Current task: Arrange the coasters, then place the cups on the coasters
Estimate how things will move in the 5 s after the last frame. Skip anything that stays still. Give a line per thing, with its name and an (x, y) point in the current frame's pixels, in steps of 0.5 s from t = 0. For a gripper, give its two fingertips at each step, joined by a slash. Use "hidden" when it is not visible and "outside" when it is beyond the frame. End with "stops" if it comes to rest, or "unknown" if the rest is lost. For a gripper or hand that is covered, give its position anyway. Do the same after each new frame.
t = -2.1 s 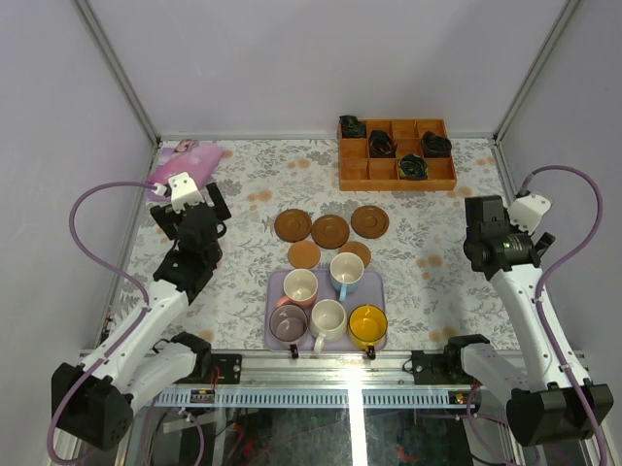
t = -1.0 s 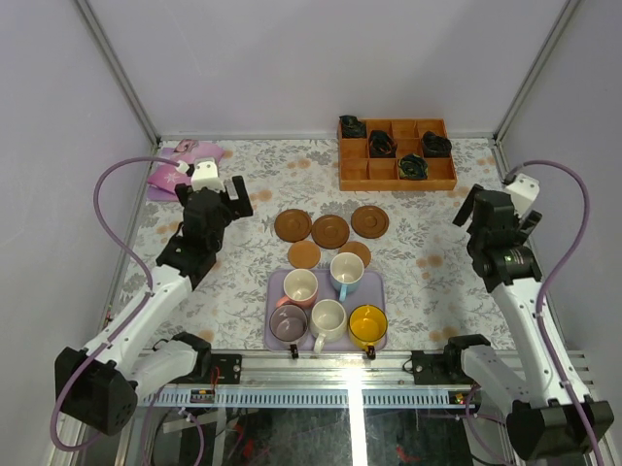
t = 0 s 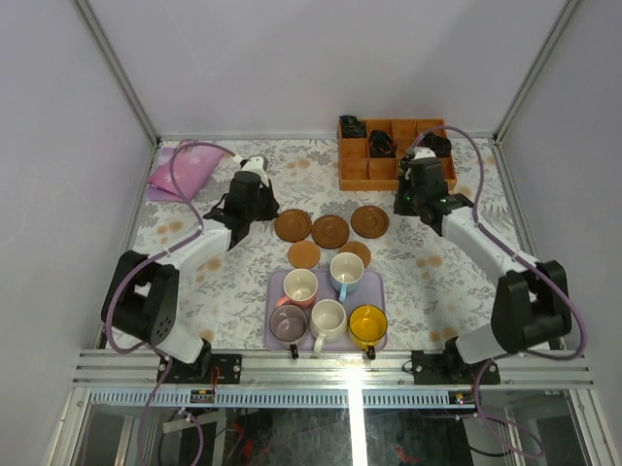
light wooden coaster: (304, 254) (304, 254) (304, 254) (304, 254) (304, 254) (304, 254) (304, 254) (292, 253) (268, 244) (255, 230) (253, 221)
light wooden coaster: (355, 255) (355, 255) (355, 255) (355, 255) (355, 255) (355, 255) (364, 255) (388, 251) (408, 244) (415, 236) (411, 225)
robot's left gripper: (277, 204)/(277, 204) (291, 216)/(291, 216) (301, 222)/(304, 222) (307, 243)/(309, 243) (308, 254)/(310, 255) (303, 254)/(305, 255) (299, 253)/(300, 253) (281, 252)/(282, 252) (254, 244)/(254, 244) (243, 219)/(243, 219) (243, 210)/(243, 210)
robot's right gripper: (395, 204)/(395, 204) (349, 208)/(350, 208) (345, 220)/(348, 220) (354, 244)/(356, 243) (355, 249)/(357, 249) (359, 254)/(362, 254) (370, 254)/(371, 254) (402, 249)/(403, 250) (423, 245)/(424, 245) (417, 224)/(418, 225) (407, 212)/(408, 212)

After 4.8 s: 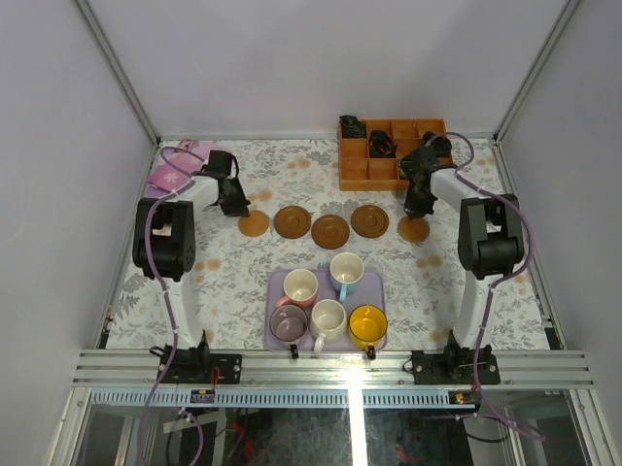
robot's left gripper: (244, 214)/(244, 214) (243, 207)/(243, 207) (244, 198)/(244, 198) (292, 215)/(292, 215) (296, 223)/(296, 223) (295, 219)/(295, 219) (293, 216)/(293, 216) (295, 215)/(295, 215) (295, 215)/(295, 215) (297, 194)/(300, 194) (287, 194)/(292, 193)
robot's right gripper: (411, 218)/(411, 218) (405, 208)/(405, 208) (386, 195)/(389, 195) (347, 215)/(348, 215) (331, 231)/(331, 231) (326, 227)/(327, 227) (328, 216)/(328, 216) (329, 213)/(329, 213) (333, 208)/(333, 208) (367, 202)/(367, 202) (372, 213)/(372, 213)

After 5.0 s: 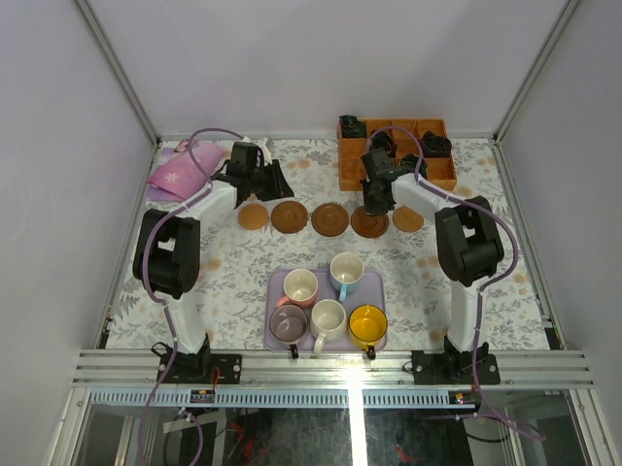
robot's left gripper: (286, 194)/(291, 192) (285, 193)/(291, 192) (284, 194)/(289, 192) (284, 194)/(289, 192) (283, 198)/(288, 196) (278, 202)/(283, 200) (273, 203)/(279, 201) stops
robot's right gripper: (372, 214)/(372, 214) (373, 219)/(373, 219) (380, 216)/(380, 216) (375, 210)/(375, 210) (404, 205)/(404, 205) (414, 214)/(414, 214) (415, 218)/(415, 218) (421, 218)/(421, 218) (426, 218)/(426, 218) (424, 215)/(424, 215) (421, 212)/(421, 212)

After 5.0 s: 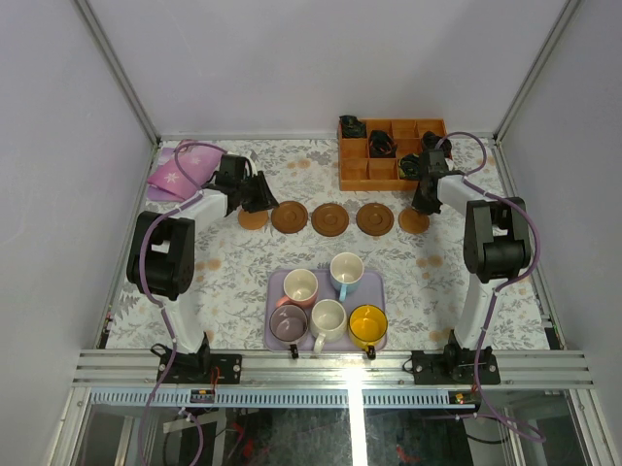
robot's left gripper: (270, 205)/(276, 203) (270, 210)/(275, 208) (269, 209)/(274, 207) (269, 209)/(274, 207) (264, 199)/(273, 196) (252, 208)/(273, 203) (243, 238)/(270, 233) (248, 246)/(275, 241) (250, 246)/(277, 241) (250, 241)/(277, 237) (250, 238)/(276, 235)
robot's right gripper: (421, 212)/(421, 212) (414, 212)/(414, 212) (413, 212)/(413, 212) (413, 211)/(413, 211) (416, 201)/(422, 202) (382, 210)/(415, 211) (368, 245)/(402, 243) (352, 277)/(385, 271) (334, 292)/(367, 284) (335, 290)/(369, 285) (345, 291)/(366, 288)

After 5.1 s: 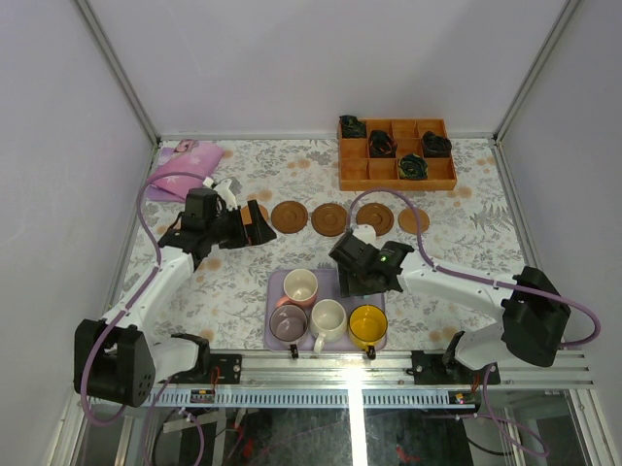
light blue mug: (348, 270) (349, 269) (349, 268) (370, 236) hidden hidden hidden hidden hidden hidden hidden
robot's left gripper: (250, 238)/(276, 235) (249, 240)/(276, 236) (248, 239)/(275, 235) (247, 231)/(275, 226) (253, 222)/(279, 217) (310, 222)/(310, 222) (334, 239)/(334, 239) (339, 261)/(339, 261) (342, 266)/(342, 266) (342, 260)/(349, 264) (331, 225)/(347, 233)
robot's right gripper: (346, 291)/(366, 288) (352, 292)/(359, 291) (355, 292)/(360, 291) (371, 258)/(375, 257) (417, 224)/(421, 224) (422, 225)/(426, 225) (419, 228)/(423, 228) (416, 221)/(420, 221) (416, 218)/(420, 218) (420, 219)/(424, 219) (414, 221)/(418, 221)

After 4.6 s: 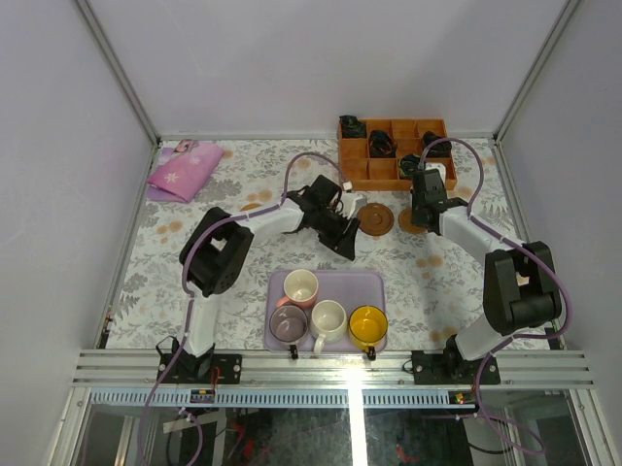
robot's left gripper: (343, 251)/(352, 256) (318, 211)/(336, 217) (298, 207)/(319, 210) (297, 206)/(318, 209) (297, 206)/(317, 209) (296, 206)/(317, 209) (296, 206)/(317, 209) (296, 206)/(317, 208) (296, 207)/(317, 209) (293, 207)/(317, 209) (290, 214)/(314, 217)
robot's right gripper: (421, 219)/(425, 219) (415, 224)/(418, 224) (415, 226)/(419, 226) (415, 228)/(419, 228) (413, 230)/(417, 230) (415, 229)/(419, 230) (413, 226)/(417, 227) (412, 226)/(419, 227) (408, 227)/(431, 229) (410, 220)/(444, 225) (382, 270)/(415, 266)

